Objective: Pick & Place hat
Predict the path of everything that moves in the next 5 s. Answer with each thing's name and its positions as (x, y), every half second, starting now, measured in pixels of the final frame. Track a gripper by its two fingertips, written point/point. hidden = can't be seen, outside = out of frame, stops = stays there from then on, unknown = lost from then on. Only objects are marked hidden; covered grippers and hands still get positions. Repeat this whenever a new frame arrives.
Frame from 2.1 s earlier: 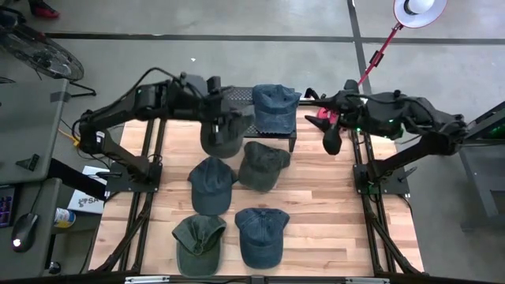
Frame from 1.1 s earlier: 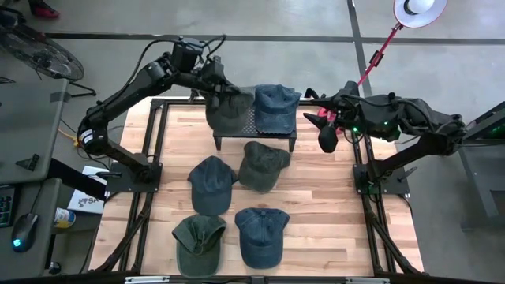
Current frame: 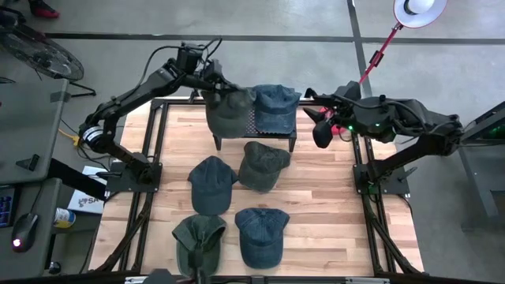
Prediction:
robot's left gripper: (237, 88)/(237, 88) (237, 82)/(237, 83) (239, 82)/(239, 82) (239, 82)/(239, 82) (238, 79)/(239, 83) (237, 77)/(240, 85) (239, 76)/(243, 84) (239, 64)/(244, 73) (224, 69)/(229, 77) (221, 101)/(226, 108) (220, 133)/(226, 142)
robot's right gripper: (303, 109)/(312, 98) (296, 110)/(305, 100) (297, 109)/(305, 99) (297, 109)/(305, 99) (296, 111)/(304, 101) (296, 112)/(304, 102) (296, 112)/(304, 102) (296, 115)/(304, 105) (293, 145)/(298, 133) (285, 179)/(285, 167) (281, 202)/(279, 191)

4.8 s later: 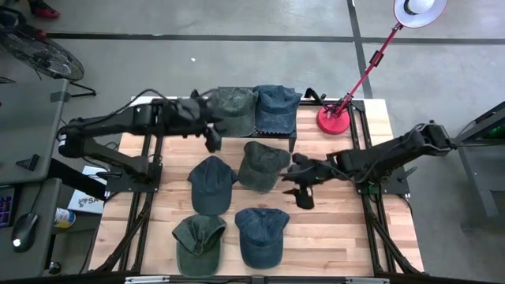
blue denim cap: (262, 237) (262, 237) (262, 237) (262, 237) (261, 238) (261, 238) (261, 238) (266, 228) (273, 199) (283, 159) (286, 135)
robot's left gripper: (223, 120)/(228, 128) (219, 149)/(224, 158) (211, 166)/(215, 176) (210, 170)/(214, 180) (210, 171)/(213, 182) (210, 171)/(214, 181) (210, 171)/(213, 181) (210, 171)/(213, 182) (210, 172)/(214, 183) (211, 171)/(215, 182) (215, 149)/(221, 160)
robot's right gripper: (282, 194)/(281, 182) (272, 209)/(272, 198) (263, 219)/(263, 208) (263, 219)/(264, 208) (263, 219)/(264, 208) (264, 217)/(265, 212) (266, 219)/(266, 218) (272, 211)/(272, 209) (276, 193)/(276, 191) (294, 153)/(294, 151) (299, 121)/(299, 119)

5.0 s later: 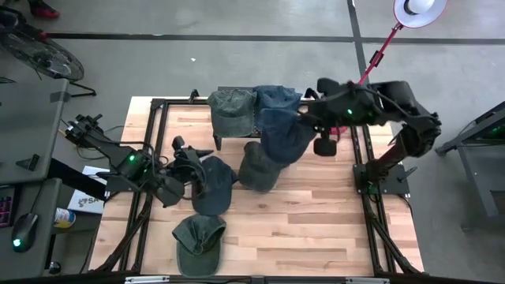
blue denim cap: (286, 135) (282, 112) (282, 103) (281, 103) (280, 103) (279, 103) (279, 104) (280, 105) (279, 104) stops
robot's left gripper: (215, 149)/(221, 160) (226, 126)/(233, 135) (225, 118)/(233, 126) stops
robot's right gripper: (299, 121)/(299, 119) (295, 98)/(295, 97) (295, 86)/(295, 84) (288, 85)/(287, 83) (288, 82)/(288, 81) (288, 84)/(288, 82) (290, 88)/(290, 86) (290, 88)/(290, 87) (289, 86)/(289, 84) (284, 85)/(283, 84) (279, 86)/(279, 85)

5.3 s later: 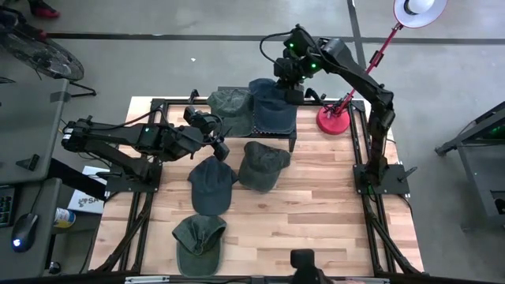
robot's left gripper: (224, 117)/(232, 125) (224, 116)/(231, 125) (223, 116)/(231, 124) (223, 116)/(231, 124) (224, 120)/(231, 128) (217, 130)/(222, 140) (229, 155)/(230, 165) (239, 173)/(239, 183) (248, 180)/(248, 189) (250, 185)/(247, 194) (250, 180)/(248, 188)
robot's right gripper: (277, 87)/(277, 86) (277, 88)/(277, 87) (277, 87)/(277, 85) (277, 89)/(278, 80) (282, 76)/(284, 65) (281, 113)/(284, 102) (282, 140)/(287, 130) (282, 156)/(288, 145) (285, 168)/(289, 155) (286, 173)/(290, 160) (286, 173)/(290, 161)

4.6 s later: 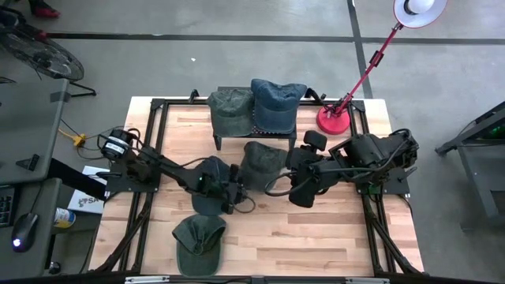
gray-green cap: (263, 166) (264, 164) (266, 163) (262, 178) (257, 192) (257, 186) (263, 169) (265, 158) (267, 152) (271, 144) (276, 131)
robot's left gripper: (249, 184)/(247, 193) (250, 180)/(249, 188) (256, 180)/(256, 182) (256, 202)/(256, 202) (242, 213)/(242, 213) (246, 201)/(246, 201) (247, 195)/(247, 195) (247, 189)/(247, 189) (250, 182)/(250, 182) (255, 175)/(255, 175) (265, 160)/(265, 160)
robot's right gripper: (286, 173)/(290, 161) (286, 173)/(290, 161) (286, 172)/(290, 160) (281, 178)/(287, 167) (268, 198)/(274, 188) (274, 184)/(283, 176) (299, 164)/(305, 155) (303, 142)/(308, 131) (300, 131)/(304, 120) (299, 120)/(303, 110) (302, 111)/(307, 103)

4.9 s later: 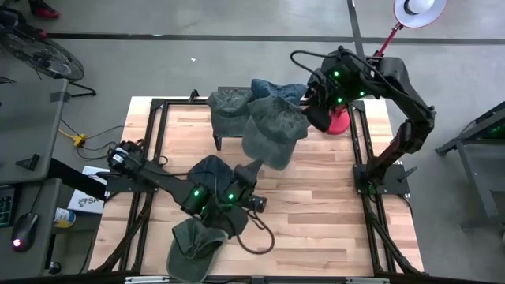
gray-green cap: (275, 131) (281, 132) (285, 132) (285, 131) (285, 131) (285, 131) (286, 134) (287, 135) (289, 145) (295, 188) (281, 195)
robot's left gripper: (262, 160)/(262, 160) (270, 160)/(270, 160) (271, 159)/(271, 159) (270, 158)/(270, 158) (270, 158)/(270, 158) (271, 158)/(271, 158) (272, 158)/(272, 159) (277, 176)/(276, 180) (269, 187)/(270, 192) (271, 184)/(275, 191) (278, 177)/(283, 190)
robot's right gripper: (302, 113)/(306, 104) (303, 107)/(308, 98) (297, 108)/(301, 97) (297, 109)/(299, 101) (298, 106)/(299, 103) (299, 105)/(299, 104) (300, 104)/(300, 104) (301, 107)/(301, 107) (309, 143)/(309, 143) (311, 174)/(311, 174) (297, 186)/(297, 186)

